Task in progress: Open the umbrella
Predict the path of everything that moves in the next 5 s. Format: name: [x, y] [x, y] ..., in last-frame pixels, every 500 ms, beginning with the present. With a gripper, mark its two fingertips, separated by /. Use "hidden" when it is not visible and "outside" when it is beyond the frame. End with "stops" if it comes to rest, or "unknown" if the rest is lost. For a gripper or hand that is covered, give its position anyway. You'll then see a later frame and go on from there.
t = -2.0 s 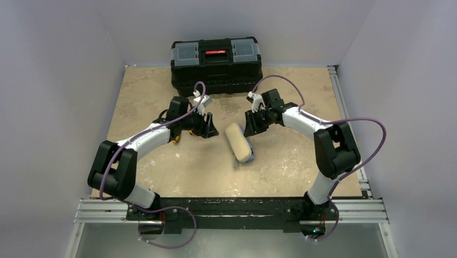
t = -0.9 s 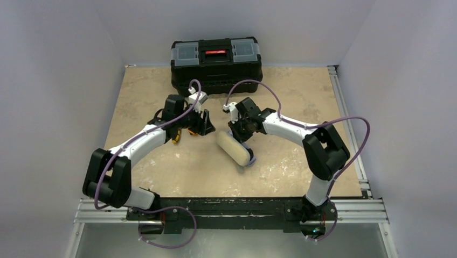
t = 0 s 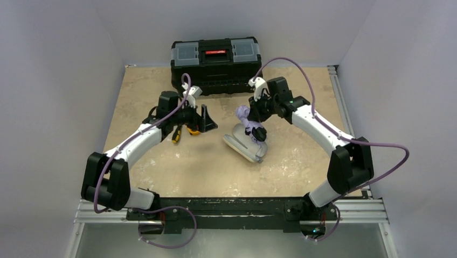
lavender and black folding umbrella: [251, 125] [219, 141] [236, 144] [268, 133] [272, 119] [245, 120] [236, 137] [237, 148] [232, 141] [227, 132] [224, 125]
beige zip case: [246, 144] [246, 146] [264, 139] [289, 128] [306, 117] stops
robot's left gripper: [205, 121]/[217, 126] [163, 106]/[179, 102] [161, 119]/[177, 116] [164, 117]/[180, 114] [160, 99]/[177, 105] [201, 105]/[204, 132] [224, 120]/[217, 144] [222, 136]/[220, 141] [212, 145]/[210, 152] [214, 141]/[215, 145] [218, 134]/[219, 137]
robot's right gripper: [248, 118]/[249, 117] [208, 131]/[209, 129] [223, 144]/[225, 142] [272, 125]/[273, 124] [269, 107]/[270, 107] [237, 117]/[237, 117] [228, 130]/[228, 130] [226, 139]/[225, 137] [241, 116]/[243, 103] [234, 125]/[238, 98] [219, 125]/[220, 115]

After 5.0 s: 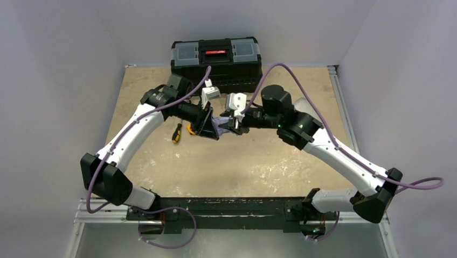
lavender and black folding umbrella: [224, 125] [224, 126] [224, 126] [222, 133] [222, 137] [227, 137] [226, 134] [213, 119] [218, 117] stops
robot's left gripper: [218, 134]/[219, 137] [214, 138]/[215, 142] [214, 138]/[215, 141] [212, 139]/[214, 144] [202, 110]/[206, 137] [221, 124]/[219, 152] [224, 132]/[223, 137] [206, 117]/[209, 127] [213, 115]/[216, 125] stops
robot's right gripper: [219, 124]/[220, 115] [237, 134]/[240, 112] [234, 137]/[236, 109] [233, 135]/[233, 129] [236, 142]/[236, 137] [231, 144]/[231, 139] [230, 141]/[230, 135] [241, 108]/[246, 99] [238, 110]/[239, 106] [235, 113]/[235, 110] [243, 109]/[243, 108]

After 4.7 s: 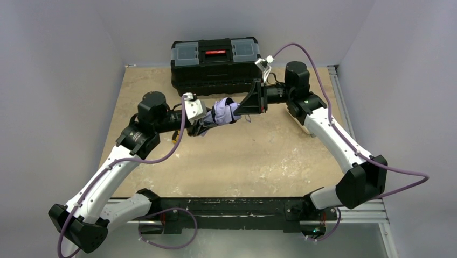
lavender and black folding umbrella: [220, 114] [213, 115] [210, 113] [209, 115] [209, 117] [208, 119] [206, 120] [205, 120] [204, 118] [206, 119] [215, 116]
robot's left gripper: [215, 113]/[218, 123] [202, 116]/[205, 125] [197, 115]/[200, 123] [201, 114]/[204, 122] [202, 118]/[205, 126] [202, 119]/[205, 126] [194, 117]/[196, 126] [193, 118]/[195, 126] [193, 117]/[195, 125] [193, 118]/[195, 126] [204, 115]/[206, 123]
robot's right gripper: [234, 112]/[234, 111] [263, 102]/[263, 101] [276, 89]/[285, 79] [249, 108]/[251, 85] [255, 112]/[253, 101] [260, 113]/[259, 108] [294, 106]/[294, 102] [294, 111]/[293, 99] [280, 120]/[278, 104] [292, 114]/[291, 105] [257, 124]/[255, 98]

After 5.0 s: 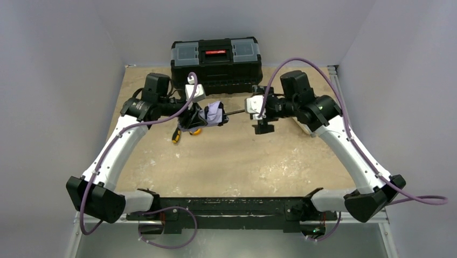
lavender and black folding umbrella: [216, 115] [226, 120] [229, 122] [229, 123] [229, 124] [228, 126] [225, 124] [231, 110] [233, 115] [230, 122] [228, 127]
robot's left gripper: [205, 115]/[207, 122] [215, 116]/[216, 125] [205, 113]/[207, 128] [210, 114]/[212, 123] [213, 117]/[214, 122] [214, 120]/[214, 121] [210, 112]/[210, 113] [205, 123]/[205, 124] [206, 92]/[206, 93] [192, 91]/[203, 114] [216, 113]/[214, 137]
robot's right gripper: [253, 125]/[251, 98] [224, 130]/[224, 112] [228, 128]/[228, 119] [230, 129]/[230, 120] [228, 131]/[228, 122] [228, 132]/[227, 123] [227, 133]/[225, 123] [233, 116]/[235, 107] [239, 125]/[240, 118] [234, 129]/[235, 123] [231, 134]/[232, 129]

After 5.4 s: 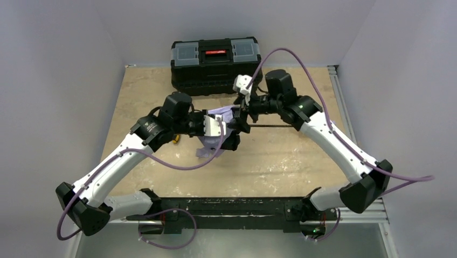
lavender and black folding umbrella: [226, 130] [224, 104] [237, 86] [243, 91] [248, 99] [253, 106] [264, 101] [258, 108] [250, 116] [242, 124] [239, 127]
robot's left gripper: [212, 122]/[212, 124] [207, 98]/[208, 99] [216, 82]/[217, 84] [212, 81]/[217, 89] [166, 78]/[184, 86] [160, 81]/[179, 91] [167, 78]/[184, 92] [212, 95]/[216, 114] [199, 84]/[210, 105] [213, 95]/[218, 114] [219, 102]/[221, 111]
robot's right gripper: [228, 126]/[233, 104] [237, 88]/[254, 70] [249, 44]/[265, 41] [239, 42]/[240, 42] [235, 57]/[237, 55] [248, 71]/[250, 69] [253, 64]/[255, 62] [234, 81]/[236, 79] [265, 70]/[267, 69] [229, 95]/[230, 93] [224, 99]/[225, 97]

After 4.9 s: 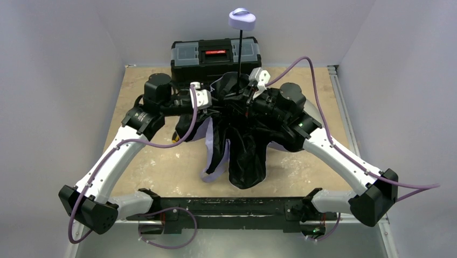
lavender and black folding umbrella: [239, 127] [239, 127] [237, 122] [239, 117] [238, 121] [233, 122] [223, 121] [222, 120] [219, 120] [215, 128] [219, 130]
robot's left gripper: [218, 101]/[220, 111] [221, 106]/[221, 109] [203, 104]/[204, 106] [190, 105]/[190, 106] [193, 79]/[200, 91] [226, 102]/[226, 109] [224, 127]/[224, 130] [223, 125]/[223, 131] [236, 104]/[237, 110] [245, 114]/[245, 120] [240, 114]/[240, 130]
robot's right gripper: [224, 99]/[225, 97] [223, 99]/[224, 97] [229, 96]/[230, 94] [244, 83]/[245, 81] [236, 87]/[238, 85] [224, 89]/[226, 87] [221, 78]/[222, 76] [223, 73]/[225, 71] [218, 78]/[219, 76] [213, 79]/[214, 77] [212, 81]/[213, 79]

